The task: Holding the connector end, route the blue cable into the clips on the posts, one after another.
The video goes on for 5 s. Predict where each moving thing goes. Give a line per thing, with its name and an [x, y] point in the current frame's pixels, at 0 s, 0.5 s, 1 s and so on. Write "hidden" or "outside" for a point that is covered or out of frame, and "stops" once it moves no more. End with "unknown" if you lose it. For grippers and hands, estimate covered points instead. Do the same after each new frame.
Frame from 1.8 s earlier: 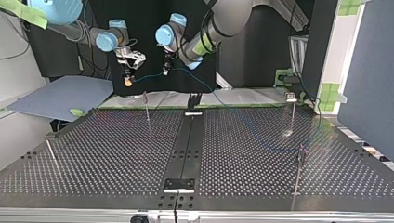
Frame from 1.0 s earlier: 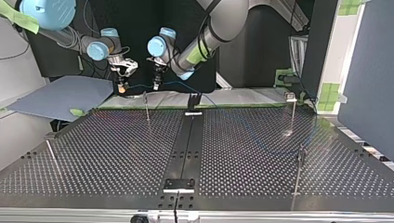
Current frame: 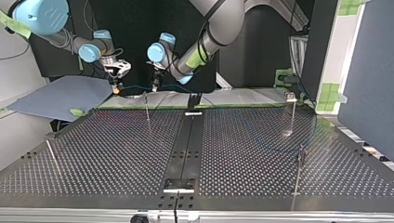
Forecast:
robot's left gripper: [154, 90] [155, 91] [154, 94] [153, 91] [152, 88] [152, 88] [154, 92] [156, 98] stops
robot's right gripper: [119, 88] [116, 91] [114, 93] [112, 93] [113, 90] [112, 90] [110, 93] [111, 96] [114, 95] [111, 96] [113, 93]

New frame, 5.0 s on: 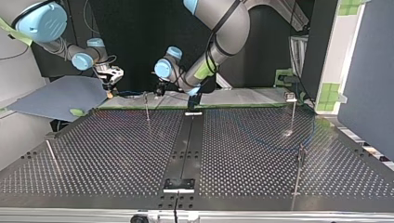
robot's left gripper: [156, 98] [156, 102] [160, 111] [161, 111] [159, 109] [160, 107] [157, 100] [158, 87] [150, 88] stops
robot's right gripper: [113, 93] [112, 97] [111, 106] stops

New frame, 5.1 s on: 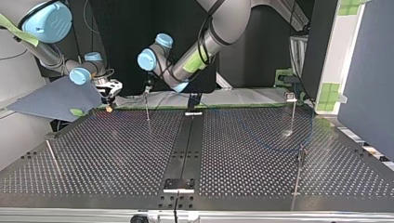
robot's left gripper: [148, 88] [145, 91] [154, 94] [164, 93] [170, 89] [174, 89] [182, 83] [189, 76] [199, 66] [206, 55] [214, 40]
robot's right gripper: [112, 107] [111, 107] [112, 106] [112, 106] [112, 106] [112, 106] [112, 106] [112, 103] [110, 102] [103, 105] [97, 114]

